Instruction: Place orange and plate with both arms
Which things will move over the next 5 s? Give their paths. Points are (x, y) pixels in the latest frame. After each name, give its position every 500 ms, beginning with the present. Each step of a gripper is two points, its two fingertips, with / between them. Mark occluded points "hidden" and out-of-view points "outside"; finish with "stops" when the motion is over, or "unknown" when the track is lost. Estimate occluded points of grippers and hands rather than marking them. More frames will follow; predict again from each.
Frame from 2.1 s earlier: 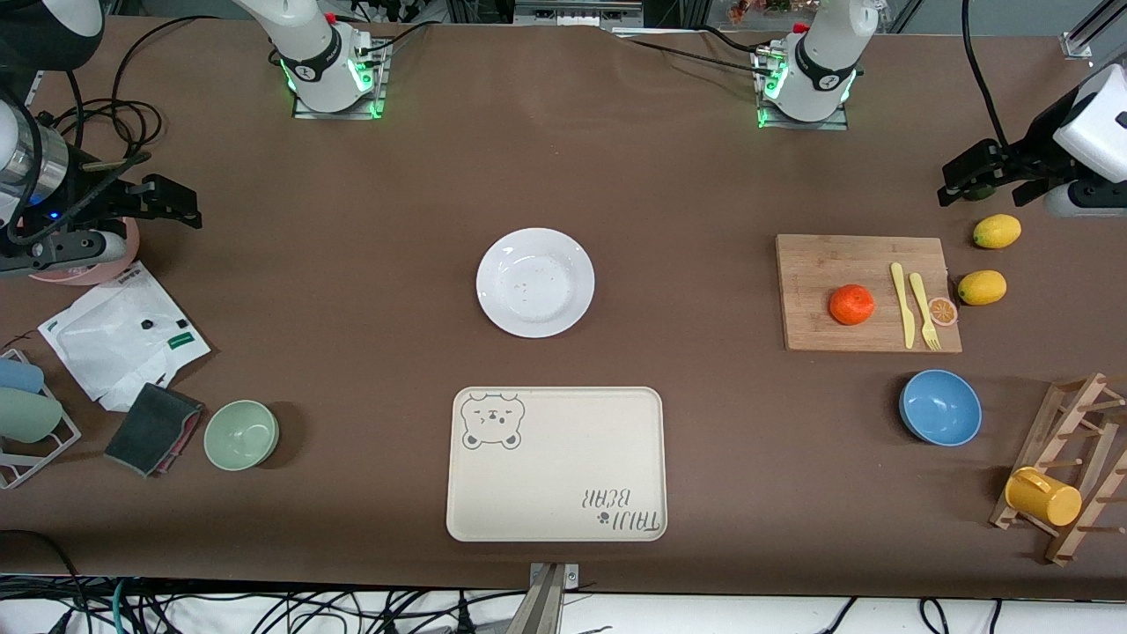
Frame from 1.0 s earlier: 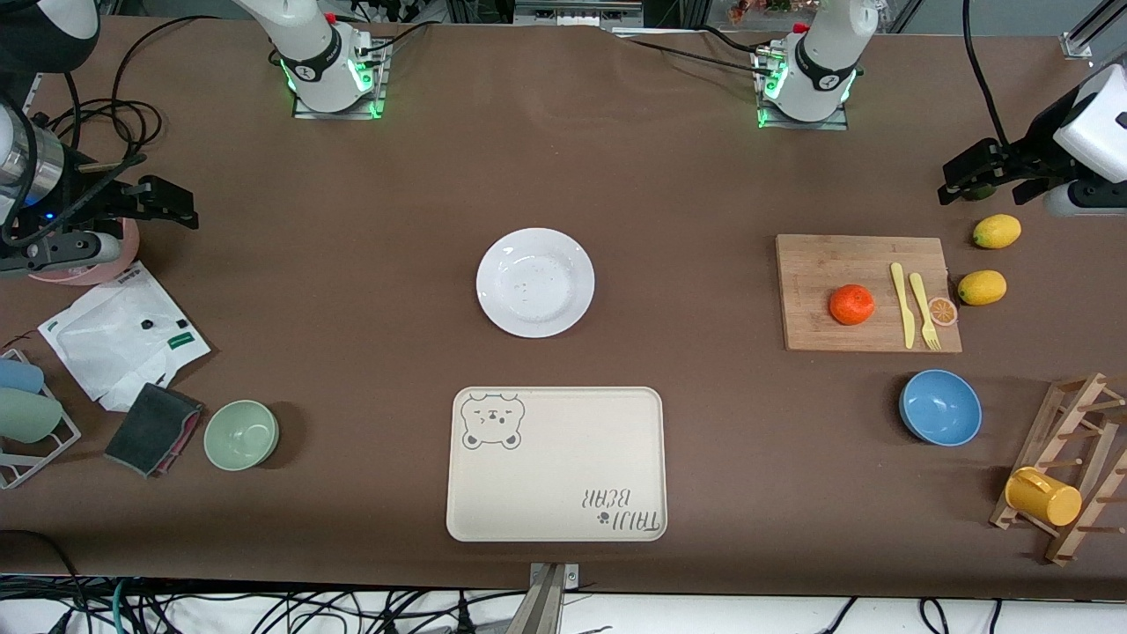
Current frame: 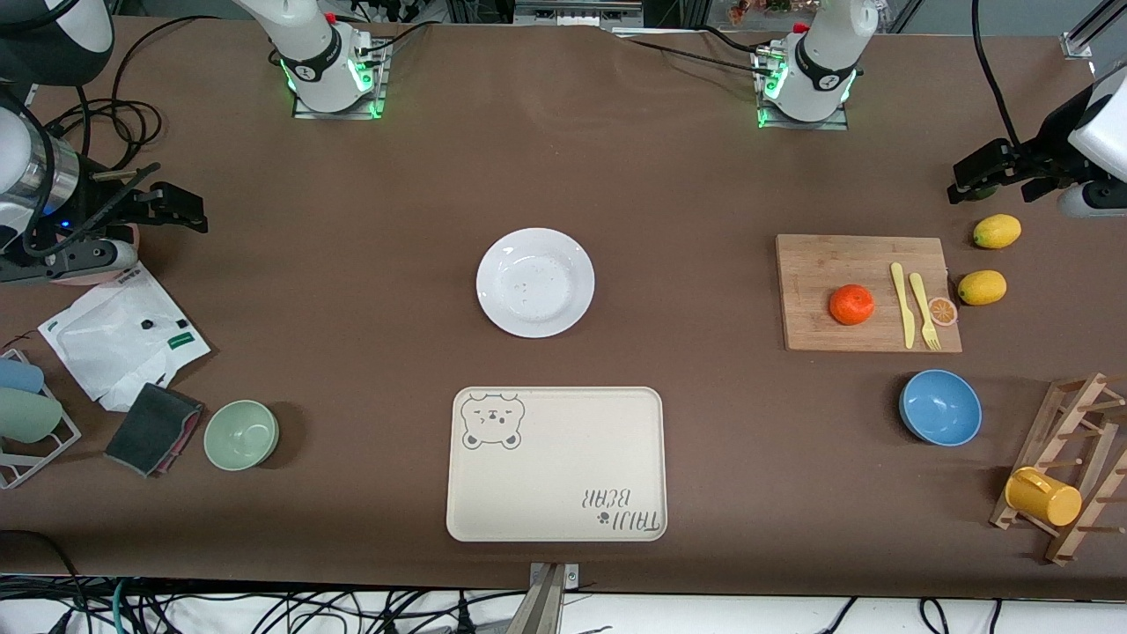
robot's left gripper: (953, 195)/(1022, 194) (949, 197)/(1018, 196) (938, 213)/(1004, 211) (871, 292)/(928, 294) (833, 306)/(884, 311) (827, 304)/(875, 311) (823, 299)/(870, 307) (821, 300)/(860, 307) (737, 288)/(781, 294) (590, 273)/(630, 266) (529, 286)/(563, 274)
robot's right gripper: (135, 236)/(201, 226) (135, 236)/(202, 226) (137, 236)/(204, 226) (138, 238)/(205, 227) (139, 238)/(206, 228) (144, 239)/(210, 229) (147, 241)/(213, 230) (148, 241)/(214, 230) stops

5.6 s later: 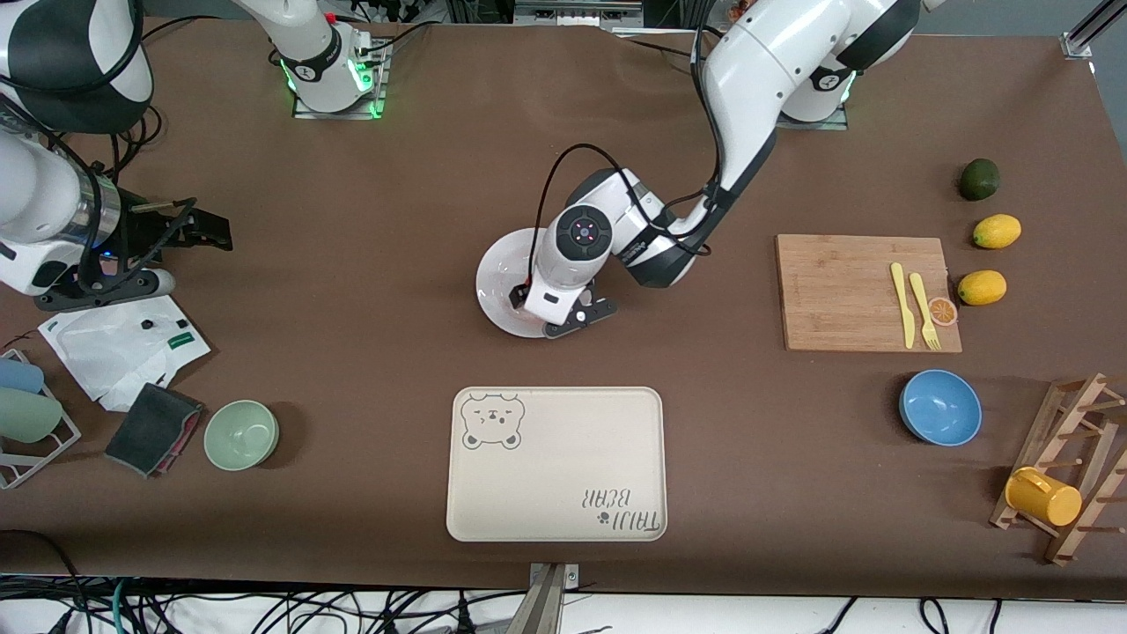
robot's left gripper: (526, 300)/(569, 283) (611, 313)/(662, 300) (753, 301)/(813, 293) (897, 240)/(966, 249) (909, 221)/(975, 229) (916, 220)/(983, 228) (918, 231)/(986, 239) (923, 239)/(990, 247) (929, 239)/(998, 247) (931, 236)/(999, 244) (940, 237)/(1009, 243)
robot's right gripper: (162, 254)/(226, 244) (180, 255)/(242, 243) (254, 271)/(308, 255) (334, 300)/(376, 287) (408, 291)/(441, 283) (439, 285)/(463, 280) (466, 285)/(491, 280) (469, 287)/(493, 281) (477, 287)/(501, 281) (486, 286)/(500, 281) (492, 285)/(497, 283)

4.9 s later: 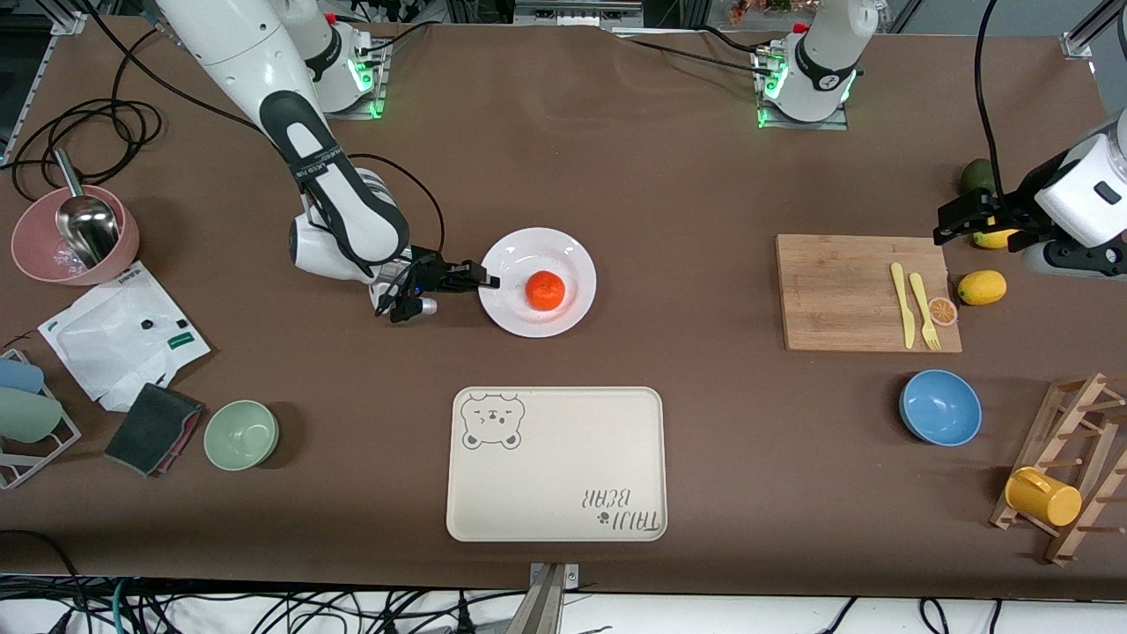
orange: (546, 291) (552, 315) (559, 340) (571, 397) (580, 446) (585, 459) (584, 464) stops
white plate: (537, 282) (543, 304) (550, 327) (564, 381) (575, 429) (580, 443) stops
robot's left gripper: (939, 237)/(1008, 243) (954, 237)/(1027, 243) stops
robot's right gripper: (490, 286)/(498, 282) (496, 283)/(497, 283) (499, 307)/(500, 307) (517, 372)/(518, 372) (515, 434)/(515, 434) (527, 438)/(528, 438) (532, 432)/(532, 432) (522, 435)/(533, 434) (506, 437)/(526, 430) (475, 410)/(509, 391) (380, 351)/(421, 322)

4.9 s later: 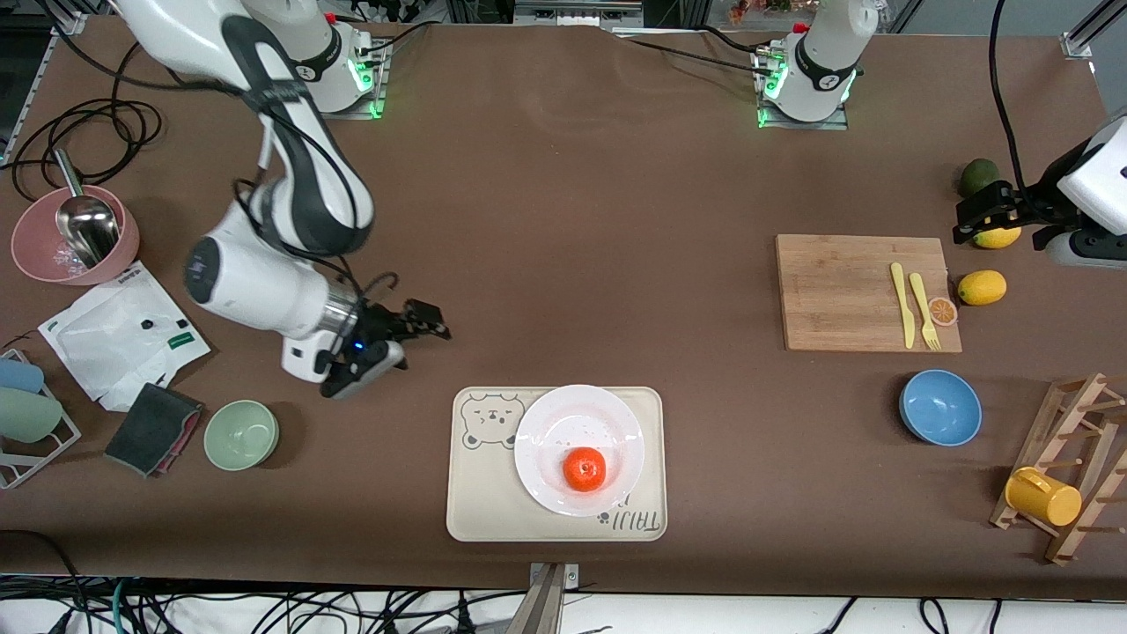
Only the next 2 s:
robot's right gripper: (406, 364)/(446, 336) (282, 280)/(334, 255) (191, 223)/(255, 203) (162, 225)/(228, 207) (153, 230)/(222, 212)

